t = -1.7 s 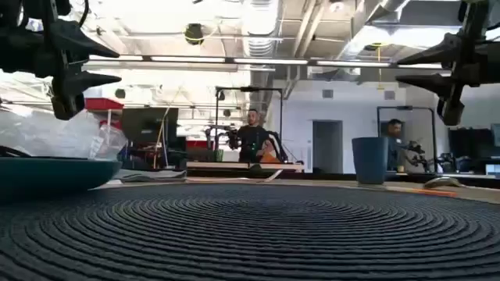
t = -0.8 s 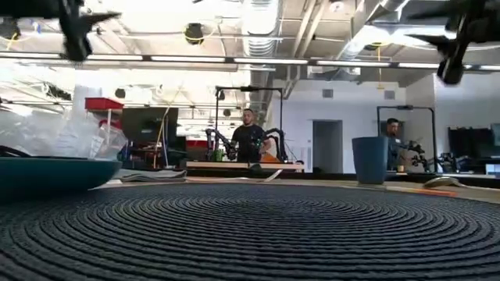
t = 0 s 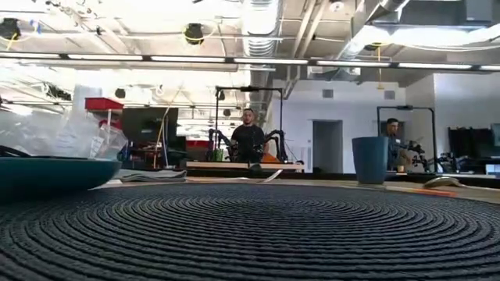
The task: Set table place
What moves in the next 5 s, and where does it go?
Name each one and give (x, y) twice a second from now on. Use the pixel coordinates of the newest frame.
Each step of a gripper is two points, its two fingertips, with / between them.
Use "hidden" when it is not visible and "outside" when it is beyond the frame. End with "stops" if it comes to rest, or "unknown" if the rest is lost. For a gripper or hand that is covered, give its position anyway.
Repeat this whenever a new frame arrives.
teal plate: (45, 177) (45, 177) (45, 177) (47, 177) (50, 177) (45, 172) (29, 97) (13, 106) (16, 166) (19, 174) (19, 174)
left gripper: outside outside (62, 133)/(67, 130) (55, 150)/(60, 147) (43, 157)/(51, 152) (10, 177)/(23, 164) (0, 110)/(6, 94) (0, 116)/(0, 102) (0, 131)/(0, 116) (138, 94)/(138, 73) (277, 78)/(278, 53)

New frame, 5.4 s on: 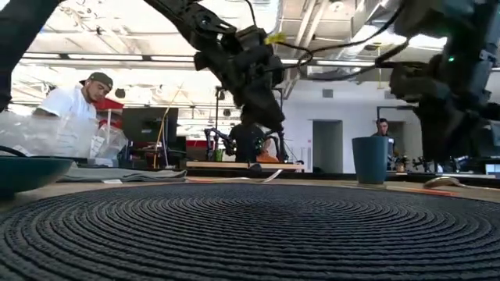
round dark woven placemat: (256, 226) (256, 226) (256, 226) (256, 226) (256, 226) (256, 226) (256, 226) (256, 226) (256, 226) (245, 229) (245, 229)
knife with orange handle: (405, 190) (405, 190) (405, 190) (407, 190) (404, 189) (394, 189) (394, 189) (392, 189) (384, 188) (392, 202) (387, 204)
left gripper: (281, 133)/(284, 119) (282, 123)/(284, 112) (283, 123)/(284, 112) (282, 124)/(283, 112) (281, 125)/(282, 113) (272, 131)/(272, 120) (259, 142)/(262, 133) (250, 146)/(257, 137) (250, 146)/(255, 137) (234, 135)/(236, 128) (216, 136)/(229, 133)
right gripper: (430, 162)/(447, 161) (408, 165)/(423, 167) (398, 187)/(412, 187) (398, 190)/(407, 188) (392, 187)/(400, 185) (368, 157)/(374, 156) (381, 168)/(388, 169) (370, 171)/(382, 174) (373, 189)/(383, 187) (378, 140)/(385, 141) (370, 144)/(377, 146)

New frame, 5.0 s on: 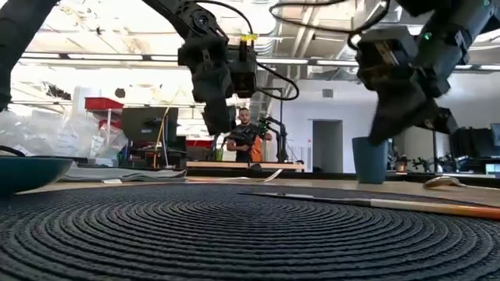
round dark woven placemat: (245, 229) (245, 229) (245, 229) (245, 229) (248, 228) (262, 225) (288, 220) (311, 211) (301, 208) (307, 207) (314, 206)
knife with orange handle: (387, 204) (387, 204) (387, 204) (387, 204) (391, 204) (406, 205) (414, 205) (409, 202) (397, 200) (399, 201) (401, 203)
left gripper: (216, 136)/(229, 133) (239, 140)/(242, 138) (243, 150)/(238, 149) (181, 188)/(179, 183) (184, 213)/(184, 207) (213, 206)/(211, 201) (232, 199)/(229, 195) (241, 187)/(238, 184) (243, 161)/(239, 159) (232, 173)/(230, 171) (222, 185)/(220, 182)
right gripper: (370, 144)/(377, 146) (391, 160)/(395, 159) (406, 172)/(410, 171) (404, 179)/(407, 177) (413, 195)/(416, 193) (449, 200)/(452, 196) (468, 195)/(470, 191) (442, 177)/(446, 174) (401, 181)/(405, 178) (412, 182)/(416, 180) (423, 184)/(427, 182)

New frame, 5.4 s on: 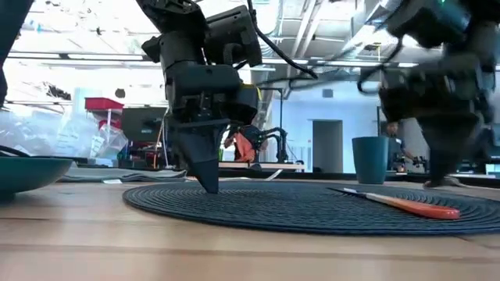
knife with orange handle: (402, 204) (400, 203) (400, 203) (400, 203) (401, 204) (401, 204) (401, 204) (400, 203) (396, 201) (393, 198) (389, 195)
left gripper: (214, 194)/(212, 191) (224, 176)/(221, 173) (208, 191)/(205, 187) (209, 196)/(206, 192) (209, 201)/(207, 197) stops
right gripper: (431, 186)/(435, 183) (386, 149)/(391, 148) (367, 158)/(373, 157) (366, 169)/(371, 167) (366, 180)/(370, 177) (363, 184)/(368, 182) (358, 190)/(363, 188) (365, 194)/(369, 192) (364, 184)/(369, 182) (362, 171)/(367, 169) (359, 158)/(364, 156)

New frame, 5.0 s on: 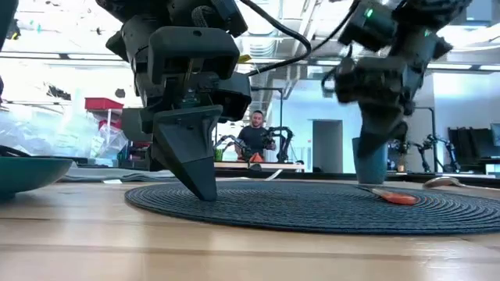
spoon with orange handle: (455, 184) (455, 184) (455, 184) (455, 180) (452, 178) (445, 185) (445, 185) (444, 184) (455, 138) (434, 187) (434, 187)
left gripper: (210, 201)/(208, 197) (216, 201)/(214, 197) (212, 198)/(210, 194) (216, 195)/(214, 191) (217, 194)/(214, 190) (217, 193)/(215, 189) stops
right gripper: (359, 158)/(364, 156) (423, 152)/(434, 154) (452, 173)/(471, 176) (455, 179)/(469, 181) (451, 168)/(462, 168) (438, 140)/(458, 143) (454, 178)/(472, 181) (455, 190)/(462, 188) (435, 101)/(445, 107) (435, 108)/(452, 116) (407, 158)/(422, 164)

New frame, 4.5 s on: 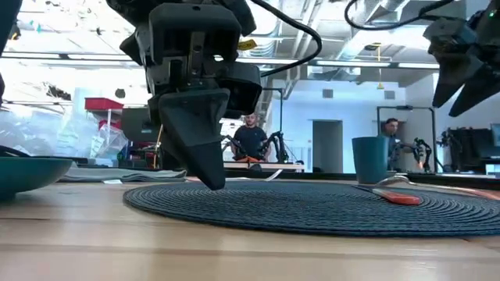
spoon with orange handle: (434, 187) (434, 187) (434, 187) (434, 186) (434, 186) (434, 187) (436, 187) (440, 173) (464, 163) (458, 182) (458, 183)
left gripper: (218, 190)/(216, 186) (218, 190)/(216, 186) (215, 190)/(213, 186) (214, 190)/(212, 186) (214, 190)/(212, 187) (211, 189)/(209, 185) (205, 191)/(202, 187) (198, 194)/(196, 190) (201, 194)/(198, 190) (208, 192)/(205, 189) (209, 192)/(207, 188)
right gripper: (435, 108)/(452, 116) (407, 158)/(422, 164) (402, 175)/(417, 180) (403, 180)/(411, 180) (408, 157)/(413, 156) (400, 164)/(414, 171) (390, 175)/(408, 183) (385, 168)/(393, 170) (432, 166)/(439, 165) (438, 158)/(455, 167) (440, 158)/(457, 168)

